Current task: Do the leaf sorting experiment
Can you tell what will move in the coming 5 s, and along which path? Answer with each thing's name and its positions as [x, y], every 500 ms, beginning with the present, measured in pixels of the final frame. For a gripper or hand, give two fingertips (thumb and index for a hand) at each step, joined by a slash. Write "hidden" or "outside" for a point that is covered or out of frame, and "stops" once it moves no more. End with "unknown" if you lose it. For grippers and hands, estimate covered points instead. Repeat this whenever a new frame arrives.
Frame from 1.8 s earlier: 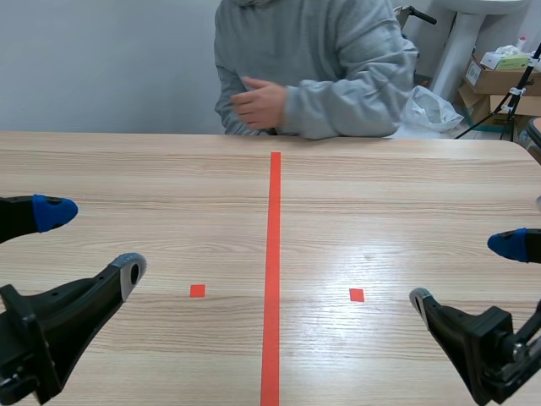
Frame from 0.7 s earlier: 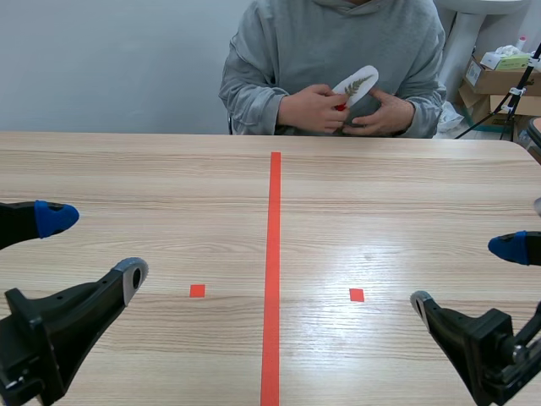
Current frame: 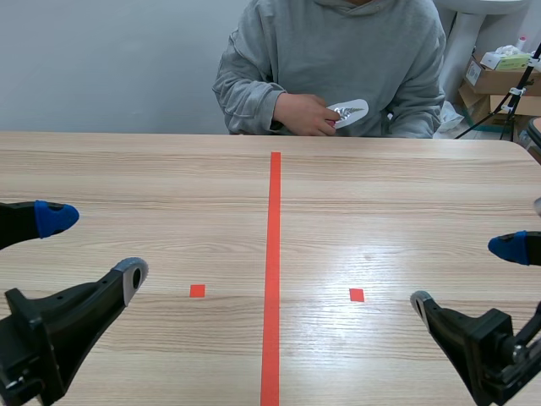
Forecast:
white fern leaf card with red brick: [345, 113] [345, 96] [299, 180] [272, 231] stops
hand on the left: [329, 107]/[341, 117] [325, 100]/[337, 106] [305, 188]/[288, 194] [292, 240]/[259, 247] outside outside outside outside outside outside outside
hand on the right: outside outside outside outside [295, 125]/[292, 141] [248, 127]/[243, 142] outside outside outside outside outside
robot's right gripper: [412, 290]/[489, 243] [412, 290]/[489, 243] [412, 290]/[489, 243] [412, 290]/[489, 243] [412, 290]/[489, 243] [412, 290]/[489, 243] [414, 300]/[491, 253] [414, 300]/[491, 253] [421, 296]/[497, 247] [387, 244]/[440, 192] [297, 240]/[338, 195]

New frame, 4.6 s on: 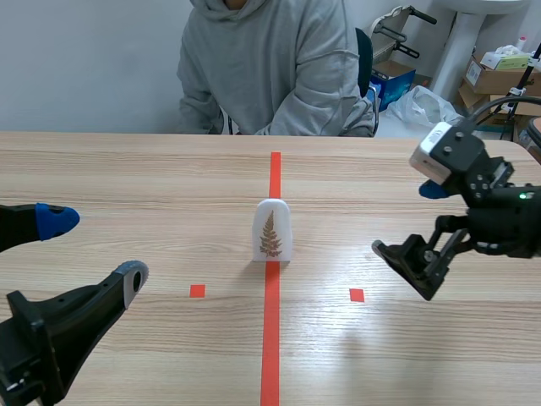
white fern leaf card with red brick: [272, 231] [272, 231] [272, 231] [272, 231] [273, 233] [306, 222] [418, 182] [430, 185] [432, 190] stops
robot's right gripper: [371, 242]/[418, 191] [280, 240]/[320, 195] [245, 246]/[287, 203] [246, 243]/[269, 216] [256, 230]/[260, 224] [292, 215]/[295, 212] [410, 160]/[414, 159] [430, 161]/[434, 161] [431, 172]/[447, 171] [399, 181]/[456, 176] [389, 198]/[447, 174]

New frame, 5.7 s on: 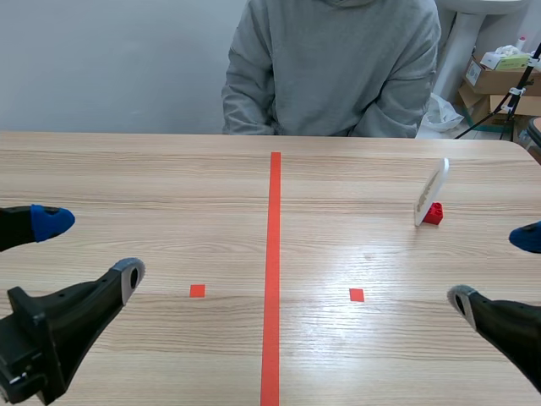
white branching leaf card with blue brick: hidden [278, 146] [271, 223] stops
hand on the left: outside [292, 161]/[265, 167] [297, 246]/[242, 246] [305, 251]/[241, 249] outside outside outside outside outside outside outside
robot's left gripper: [72, 222]/[134, 259] [72, 222]/[134, 259] [72, 222]/[134, 259] [72, 222]/[134, 259] [73, 227]/[134, 265] [73, 227]/[134, 265] [73, 227]/[134, 265] [73, 228]/[136, 260] [75, 233]/[137, 267] [55, 225]/[120, 253] [51, 223]/[117, 251]
robot's right gripper: [445, 286]/[506, 235] [438, 282]/[498, 232] [439, 283]/[498, 233] [439, 283]/[498, 233] [439, 284]/[498, 233] [439, 284]/[498, 234] [446, 301]/[505, 243] [422, 253]/[472, 197] [335, 234]/[370, 188] [244, 247]/[280, 204] [250, 243]/[277, 211]

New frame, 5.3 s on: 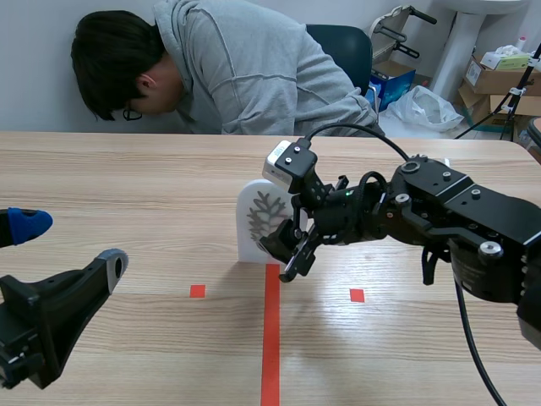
white branching leaf card with blue brick: [271, 222] [270, 224] [298, 193] [453, 206] [518, 198] [492, 200] [472, 215] stops
white ginkgo leaf card with yellow brick: hidden hidden hidden hidden hidden hidden hidden hidden hidden [242, 111] [264, 174]
hand on the left: outside outside outside outside outside outside outside outside [217, 140]/[210, 150] [233, 100]/[232, 113] [250, 146]/[258, 163]
robot's right gripper: [257, 237]/[273, 217] [265, 229]/[267, 225] [295, 198]/[298, 195] [466, 205]/[470, 203] [533, 197]/[538, 197] [476, 201]/[481, 201] [468, 208]/[481, 207] [446, 212]/[504, 205] [450, 265]/[510, 245] [404, 210]/[469, 165] [387, 201]/[450, 153]

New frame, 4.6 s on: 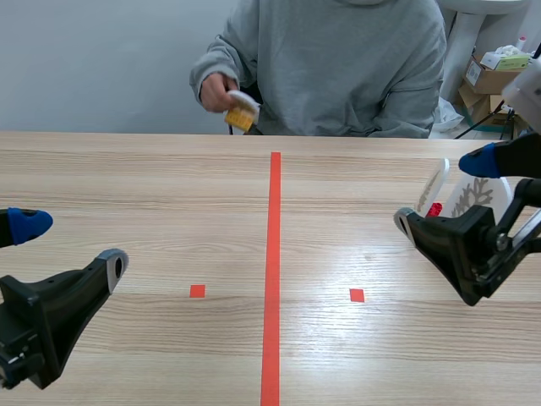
white ginkgo leaf card with yellow brick: [242, 111] [270, 190] [276, 218] stops
hand on the left: [237, 90]/[238, 103] [253, 161]/[263, 178] [260, 195]/[245, 225] outside outside [345, 126]/[348, 136] [336, 97]/[338, 112] outside outside outside outside
robot's left gripper: [51, 223]/[117, 251] [50, 222]/[116, 249] [51, 223]/[117, 251] [51, 223]/[117, 251] [51, 223]/[117, 251] [51, 223]/[117, 251] [51, 223]/[117, 251] [85, 210]/[142, 250] [175, 201]/[205, 240] [255, 202]/[281, 243] [268, 193]/[296, 231]
robot's right gripper: [394, 209]/[458, 160] [386, 200]/[450, 152] [388, 203]/[451, 154] [388, 203]/[451, 154] [388, 203]/[451, 154] [388, 203]/[451, 154] [388, 203]/[451, 154] [388, 205]/[451, 156] stops

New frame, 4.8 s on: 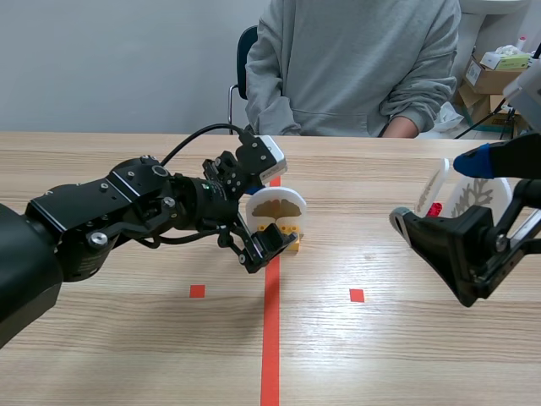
white ginkgo leaf card with yellow brick: [276, 218] [277, 220] [278, 222] [267, 217] [250, 207] [130, 198] [85, 183] [82, 192] stops
robot's left gripper: [265, 192]/[294, 231] [274, 192]/[299, 225] [282, 199]/[288, 207] [284, 201]/[285, 202] [260, 182]/[260, 182] [100, 174]/[101, 174] [65, 157]/[66, 157] [69, 173]/[70, 173] [41, 168]/[101, 168] [47, 164]/[107, 195] [75, 237]/[146, 291]
robot's right gripper: [389, 207]/[452, 160] [388, 207]/[451, 160] [388, 207]/[451, 160] [388, 207]/[451, 160] [388, 207]/[451, 160] [390, 215]/[453, 168] [391, 217]/[453, 169] [391, 217]/[453, 170] [391, 217]/[453, 170] [391, 218]/[453, 171] [392, 221]/[454, 174]

